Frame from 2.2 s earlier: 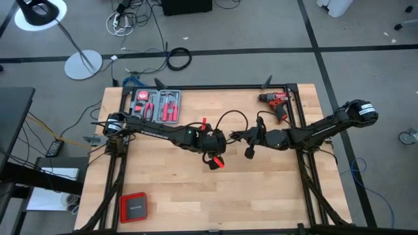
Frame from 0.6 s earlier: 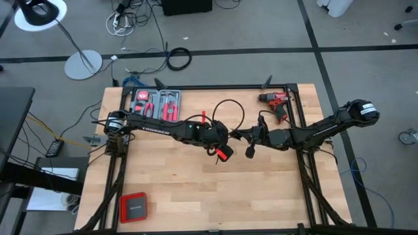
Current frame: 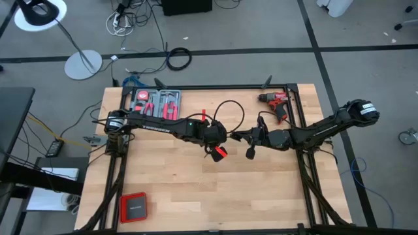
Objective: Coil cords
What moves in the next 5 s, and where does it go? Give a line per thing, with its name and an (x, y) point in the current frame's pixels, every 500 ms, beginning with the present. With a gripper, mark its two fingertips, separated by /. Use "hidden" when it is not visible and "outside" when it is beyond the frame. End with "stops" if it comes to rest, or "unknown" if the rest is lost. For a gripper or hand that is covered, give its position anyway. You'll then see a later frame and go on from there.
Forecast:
black coiled cable: (220, 138) (229, 143) (237, 145) (239, 142) (239, 140) (239, 140) (239, 140) stops
robot's left gripper: (219, 141)/(219, 142) (218, 140)/(218, 140) (226, 148)/(226, 148) (230, 146)/(231, 147) (231, 144)/(231, 145) (233, 143)/(233, 144) (231, 145)/(233, 149) (223, 143)/(225, 149) (229, 148)/(230, 154) (231, 148)/(232, 154) (232, 145)/(232, 150)
robot's right gripper: (237, 133)/(237, 133) (237, 140)/(237, 140) (241, 140)/(241, 140) (243, 136)/(243, 136) (242, 134)/(242, 134) (242, 132)/(242, 132) (242, 133)/(242, 133) (241, 135)/(241, 135) stops

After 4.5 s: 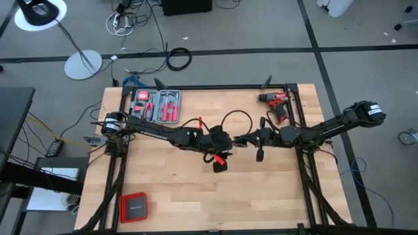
robot's left gripper: (231, 148)/(232, 154) (232, 145)/(232, 150) (231, 144)/(231, 149) (234, 142)/(235, 148) (238, 143)/(238, 144) (236, 142)/(236, 143) (236, 145)/(236, 146) (243, 141)/(243, 142) (247, 140)/(247, 141) (247, 138)/(247, 139) (242, 143)/(242, 144)
robot's right gripper: (241, 137)/(241, 137) (240, 137)/(240, 137) (240, 138)/(240, 138) (240, 137)/(240, 137) (240, 137)/(240, 137) (241, 140)/(242, 135) (251, 135)/(252, 130) (243, 144)/(243, 138) (236, 149)/(236, 144) (233, 149)/(233, 145) (238, 149)/(238, 149)

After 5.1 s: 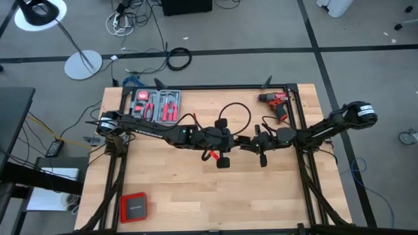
black coiled cable: (242, 140) (237, 138) (234, 139) (234, 139) (237, 136) (239, 133) (241, 139) (242, 144) (244, 149) (243, 153) (238, 158)
robot's left gripper: (240, 143)/(240, 143) (232, 138)/(232, 139) (227, 141)/(227, 142) (228, 143)/(228, 144) (230, 137)/(230, 137) (236, 135)/(236, 135) (237, 138)/(238, 139) (238, 147)/(238, 148) (241, 154)/(241, 155) (241, 157)/(241, 157) (237, 163)/(237, 164)
robot's right gripper: (240, 148)/(240, 148) (242, 150)/(242, 150) (248, 146)/(248, 146) (245, 142)/(245, 142) (239, 140)/(239, 139) (237, 141)/(237, 140) (238, 144)/(237, 139) (239, 145)/(237, 139) (240, 148)/(238, 143) (238, 151)/(236, 146) (236, 159)/(234, 155)

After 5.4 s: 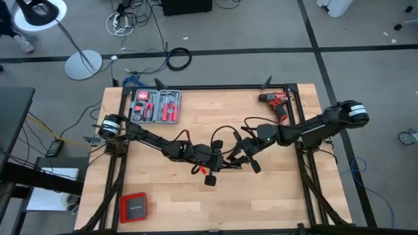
black coiled cable: (234, 163) (234, 161) (235, 162) (238, 163) (242, 161) (250, 148) (250, 140) (250, 139) (246, 143) (239, 145) (237, 146)
robot's left gripper: (232, 166)/(232, 166) (230, 166)/(230, 166) (232, 166)/(231, 166) (230, 166)/(230, 166) (240, 165)/(240, 165) (248, 150)/(248, 150) (249, 144)/(249, 144) (249, 142)/(249, 142) (246, 145)/(247, 145) (233, 149)/(233, 150) (232, 148)/(232, 148)
robot's right gripper: (229, 164)/(227, 160) (229, 160)/(226, 156) (231, 152)/(229, 149) (243, 155)/(242, 152) (244, 158)/(243, 155) (243, 156)/(241, 151) (242, 153)/(240, 149) (239, 149)/(238, 145) (239, 147)/(239, 146) (246, 152)/(246, 152) (251, 156)/(251, 156)

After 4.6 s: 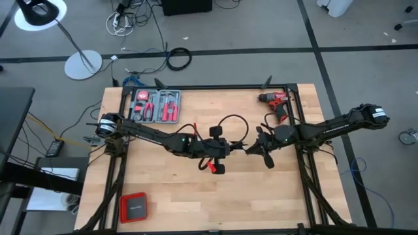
black coiled cable: (238, 146) (237, 146) (235, 148) (232, 147) (230, 153) (232, 161) (235, 166) (237, 166) (240, 165) (243, 162) (246, 160)
robot's left gripper: (233, 149)/(233, 149) (232, 148)/(232, 148) (230, 149)/(230, 149) (225, 151)/(225, 151) (221, 155)/(221, 156) (225, 165)/(225, 165) (228, 168)/(228, 169) (229, 169)/(229, 170) (230, 170)/(230, 171) (230, 170)/(230, 171) (238, 164)/(238, 164)
robot's right gripper: (246, 153)/(246, 152) (252, 157)/(252, 157) (256, 156)/(256, 156) (256, 154)/(256, 154) (242, 153)/(242, 153) (236, 153)/(236, 152) (235, 160)/(235, 160) (229, 160)/(229, 159) (229, 156)/(227, 153) (234, 149)/(234, 147) (239, 152)/(238, 150)

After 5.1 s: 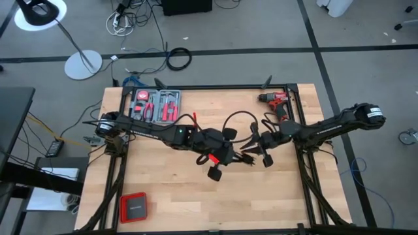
black coiled cable: (247, 159) (253, 144) (253, 140) (250, 137) (244, 133) (238, 127) (231, 110) (219, 101) (212, 91) stops
robot's left gripper: (241, 160)/(241, 161) (249, 146)/(249, 147) (251, 144)/(251, 145) (251, 145)/(251, 145) (245, 143)/(245, 143) (235, 131)/(235, 131) (230, 117)/(230, 117) (218, 107)/(218, 107) (212, 97)/(212, 98) stops
robot's right gripper: (241, 151)/(240, 149) (239, 148)/(239, 146) (235, 148)/(234, 142) (233, 151)/(232, 144) (236, 152)/(235, 146) (236, 142)/(235, 136) (228, 129)/(228, 124) (214, 120)/(214, 115) (209, 114)/(209, 109) (207, 112)/(208, 107) (204, 113)/(204, 108)

